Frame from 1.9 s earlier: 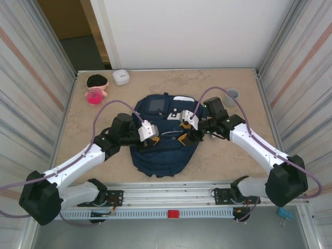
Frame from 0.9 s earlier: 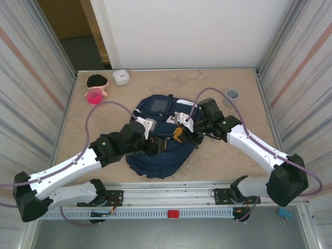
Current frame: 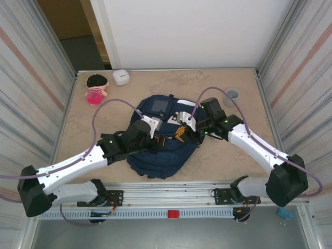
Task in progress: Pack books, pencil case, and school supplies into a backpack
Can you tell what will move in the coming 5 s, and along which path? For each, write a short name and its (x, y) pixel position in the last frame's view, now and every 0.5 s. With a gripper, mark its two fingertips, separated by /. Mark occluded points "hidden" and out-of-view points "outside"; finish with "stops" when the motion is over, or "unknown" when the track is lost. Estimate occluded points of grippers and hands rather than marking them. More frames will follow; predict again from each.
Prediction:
navy blue backpack: (165, 135) (166, 136) (167, 136) (168, 136) (169, 137) (170, 138) (173, 140) (174, 142) (174, 143) (167, 141) (162, 133)
robot's left gripper: (163, 138)/(163, 138) (160, 138)/(169, 142) (166, 139)/(173, 142) (161, 140)/(162, 140) (151, 143)/(151, 144) (152, 142)/(152, 142) (140, 133)/(140, 133) (140, 123)/(151, 132) (165, 125)/(169, 136) (153, 122)/(154, 123) (143, 116)/(152, 125)
robot's right gripper: (176, 135)/(176, 135) (177, 136)/(177, 135) (176, 138)/(176, 138) (179, 135)/(180, 134) (173, 143)/(175, 130) (166, 140)/(166, 137) (179, 127)/(179, 125) (180, 128)/(179, 127) (179, 128)/(179, 127) (172, 123)/(172, 121) (174, 115)/(176, 107)

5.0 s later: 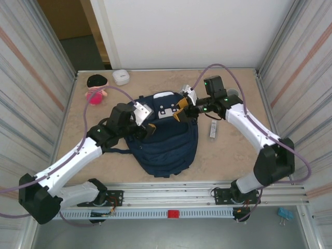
navy blue backpack: (162, 133) (161, 133) (161, 133) (161, 133) (161, 133) (161, 133) (161, 133) (161, 133) (163, 142) (164, 132) (167, 123)
small clear plastic case: (213, 130) (213, 130) (213, 130) (213, 130) (215, 128) (220, 123) (218, 128) (218, 128) (214, 119) (217, 113) (213, 117)
robot's left gripper: (143, 116)/(153, 125) (131, 124)/(146, 128) (117, 135)/(132, 133) (118, 136)/(134, 135) (120, 134)/(136, 133) (158, 129)/(169, 142) (157, 128)/(165, 139) (158, 133)/(159, 134) (162, 139)/(163, 140) (160, 115)/(161, 115) (167, 113)/(168, 113)
robot's right gripper: (174, 114)/(177, 107) (200, 124)/(209, 122) (211, 134)/(222, 137) (207, 129)/(217, 131) (210, 131)/(218, 132) (217, 119)/(223, 123) (214, 123)/(220, 128) (214, 123)/(219, 128) (211, 115)/(216, 120) (213, 110)/(217, 115) (210, 113)/(214, 118)

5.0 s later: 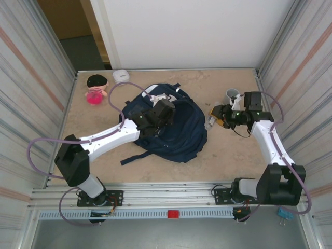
small clear plastic case: (213, 117) (195, 118) (181, 117) (176, 116) (177, 117) hidden hidden hidden (178, 119) stops
robot's left gripper: (167, 113)/(168, 113) (166, 112)/(167, 112) (166, 112)/(167, 111) (169, 114)/(170, 114) (170, 116)/(179, 116) (149, 133)/(160, 137) (150, 137)/(159, 146) (159, 142)/(161, 146) (153, 135)/(160, 145) (144, 129)/(152, 142) (157, 135)/(162, 143)
robot's right gripper: (210, 113)/(214, 118) (189, 116)/(194, 121) (181, 109)/(186, 116) (184, 105)/(188, 113) (183, 102)/(187, 112) (183, 105)/(187, 114) (180, 106)/(183, 113) (179, 107)/(183, 114) (177, 116)/(179, 118) (179, 110)/(179, 111) (179, 110)/(179, 110)

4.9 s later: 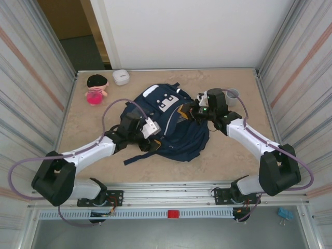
robot's left gripper: (154, 133)/(159, 142) (157, 134)/(163, 142) (162, 135)/(164, 137) (163, 135)/(164, 136) (164, 135)/(164, 135) (168, 138)/(168, 138) (172, 131)/(179, 143) (163, 129)/(167, 144) (166, 129)/(169, 144) (168, 128)/(171, 144) (168, 124)/(171, 139)
robot's right gripper: (179, 110)/(179, 111) (179, 109)/(179, 110) (180, 109)/(181, 110) (180, 108)/(182, 111) (176, 129)/(179, 133) (172, 131)/(173, 131) (176, 130)/(177, 131) stops

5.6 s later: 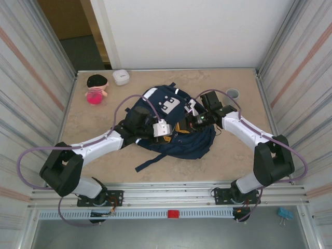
robot's left gripper: (170, 128)/(170, 137) (173, 132)/(174, 132) (175, 131)/(175, 131) (176, 131)/(176, 131) (178, 132)/(178, 132) stops
robot's right gripper: (176, 129)/(176, 129) (180, 128)/(180, 128) (193, 122)/(199, 122) (184, 136)/(192, 136) (181, 135)/(189, 134) (181, 131)/(187, 130) (183, 129)/(189, 128) stops

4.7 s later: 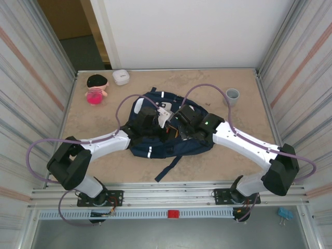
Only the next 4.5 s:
navy blue backpack: (170, 127) (170, 127) (170, 127) (170, 128) (169, 128) (175, 126) (177, 126) (176, 126) (174, 126) (173, 126)
robot's left gripper: (178, 131)/(179, 131) (178, 131)/(179, 131) (178, 131)/(179, 131) (164, 128)/(174, 133) (138, 155)/(151, 150) (137, 132)/(147, 125) (152, 129)/(158, 122) (169, 141)/(173, 134) (170, 136)/(170, 136) (153, 137)/(158, 131)
robot's right gripper: (184, 130)/(187, 129) (184, 130)/(188, 129) (186, 130)/(187, 130) (186, 135)/(186, 135) (185, 138)/(185, 138) (176, 143)/(177, 143) (174, 142)/(174, 142) (174, 143)/(174, 143) (179, 142)/(180, 142) (184, 142)/(185, 142)

